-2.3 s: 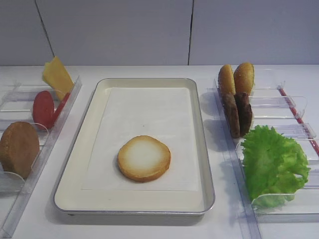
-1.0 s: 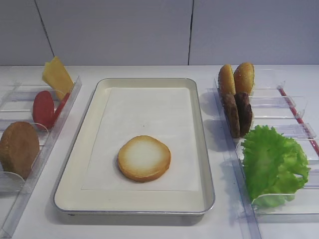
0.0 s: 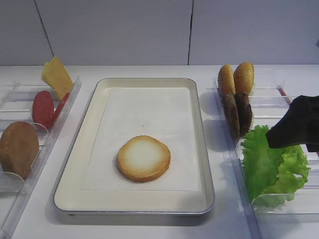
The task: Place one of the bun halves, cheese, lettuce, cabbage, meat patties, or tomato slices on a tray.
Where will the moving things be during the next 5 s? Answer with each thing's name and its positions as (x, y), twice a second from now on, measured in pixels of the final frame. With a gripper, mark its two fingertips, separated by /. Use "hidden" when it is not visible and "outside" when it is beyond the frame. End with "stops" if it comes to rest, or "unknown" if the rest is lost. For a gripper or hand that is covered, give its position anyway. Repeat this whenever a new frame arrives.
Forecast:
green lettuce leaf: (265, 163) (266, 163) (266, 163) (259, 140) (199, 119) (140, 121) (128, 129) (127, 136) (115, 138) (109, 142) (122, 150)
robot's right gripper: (282, 143)/(310, 145) (257, 150)/(282, 151) (273, 153)/(278, 153) (279, 124)/(281, 124) (198, 112)/(200, 112) (140, 107)/(141, 108) (131, 124)/(132, 125) (137, 128)/(138, 129) (114, 127)/(116, 127) (122, 139)/(124, 139) (134, 141)/(136, 141)

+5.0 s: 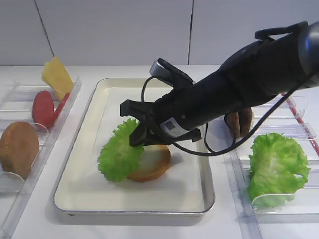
green lettuce leaf: (121, 150) (132, 147) (137, 154) (139, 157) stops
robot's right gripper: (134, 141)/(135, 141) (146, 139)/(148, 139) (153, 145)/(154, 146) (145, 144)/(162, 147) (153, 120)/(180, 120) (214, 80)/(243, 67) (255, 102)/(287, 88) (274, 101)/(308, 90) outside outside outside

